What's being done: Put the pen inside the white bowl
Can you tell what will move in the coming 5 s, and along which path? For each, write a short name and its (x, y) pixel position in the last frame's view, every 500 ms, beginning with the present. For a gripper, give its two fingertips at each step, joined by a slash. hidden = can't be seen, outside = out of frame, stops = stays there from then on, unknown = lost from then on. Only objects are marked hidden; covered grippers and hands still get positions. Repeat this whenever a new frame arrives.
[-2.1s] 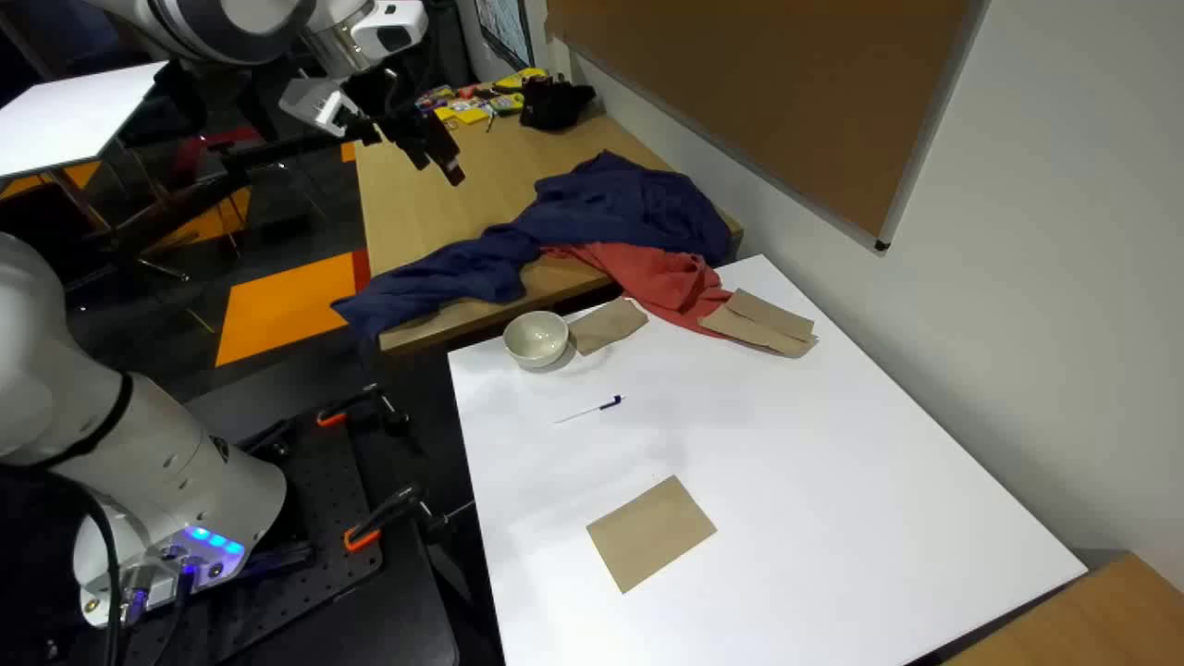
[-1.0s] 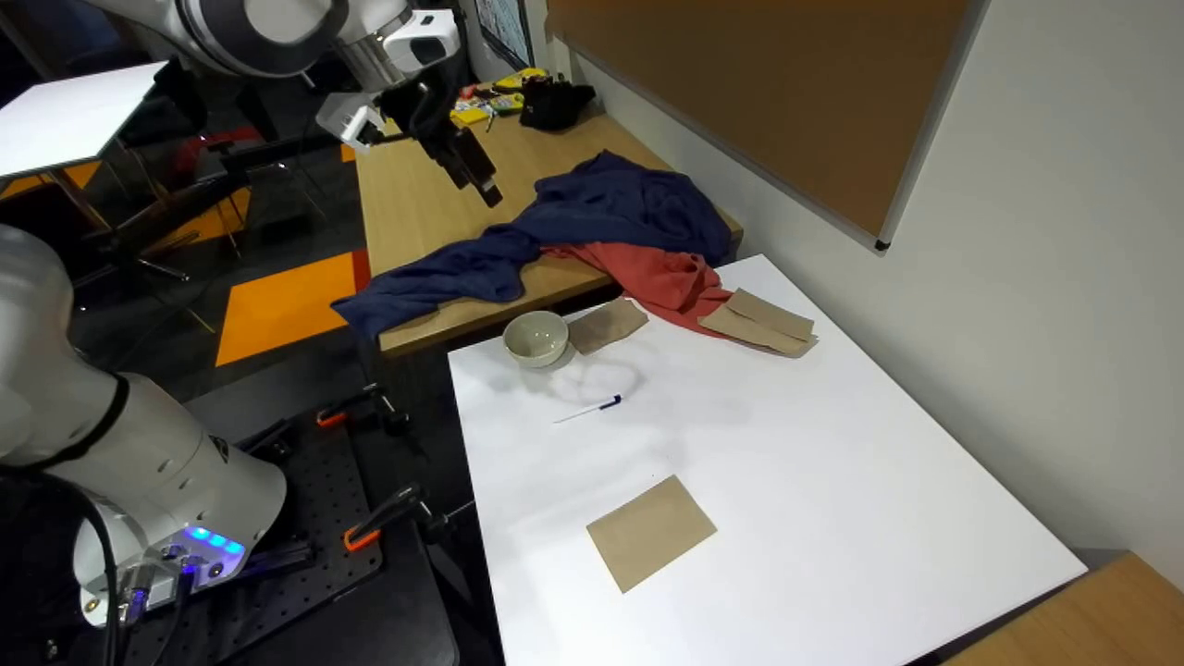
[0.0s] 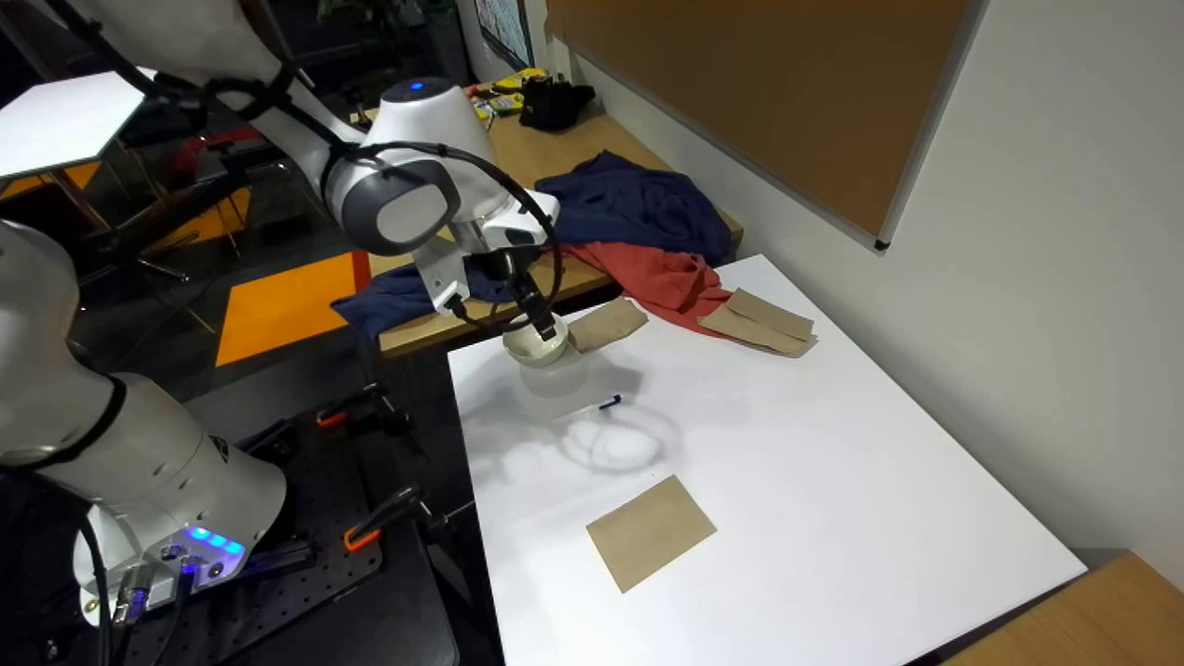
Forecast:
gripper: (550, 333)/(527, 301) (550, 371)/(529, 337) (550, 372)/(529, 337) (560, 388)/(541, 352) (571, 408)/(552, 372) (578, 411)/(559, 377) (589, 411)/(570, 378) (597, 420)/(579, 386) (599, 425)/(585, 399) (597, 412)/(593, 404) (590, 399)/(587, 395)

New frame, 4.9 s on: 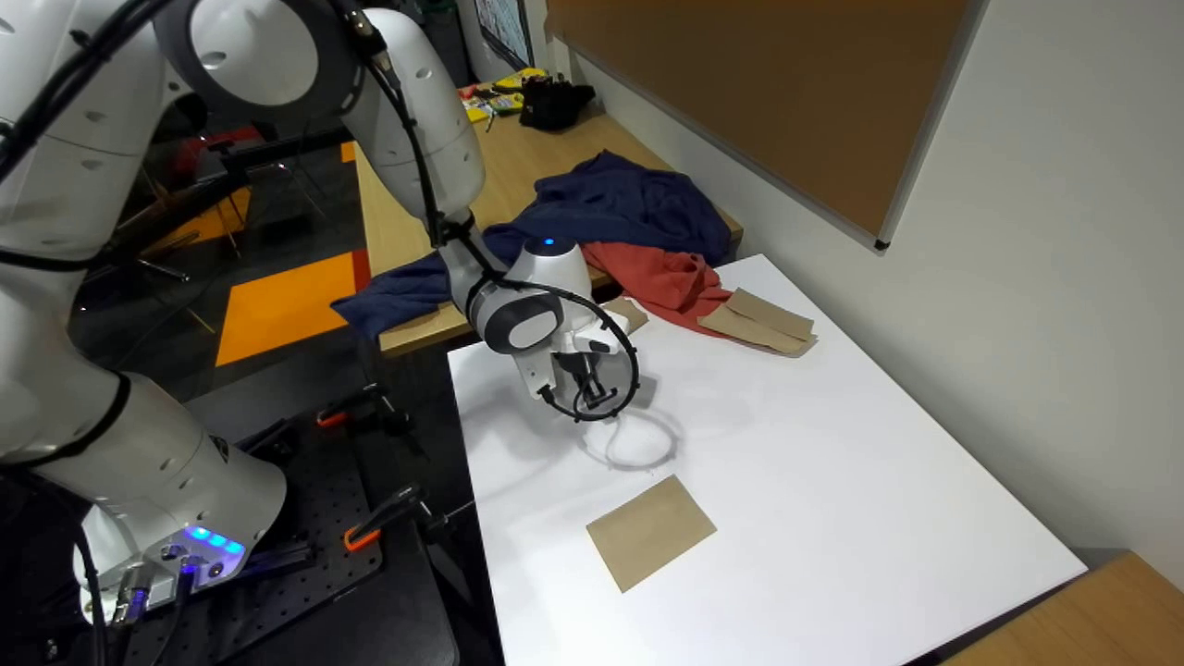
white pen with blue cap: (585, 405) (561, 368) (535, 331) (521, 303) (523, 298) (533, 305) (542, 316) (544, 325) (535, 327) stops
gripper: (594, 406)/(591, 402) (572, 365)/(569, 362) (548, 323)/(544, 320) (528, 293)/(523, 291) (529, 295)/(524, 293) (543, 294)/(537, 293) (556, 300)/(550, 299) (559, 311)/(554, 310) (559, 315)/(545, 312) (570, 299)/(534, 293) (576, 270)/(536, 265)

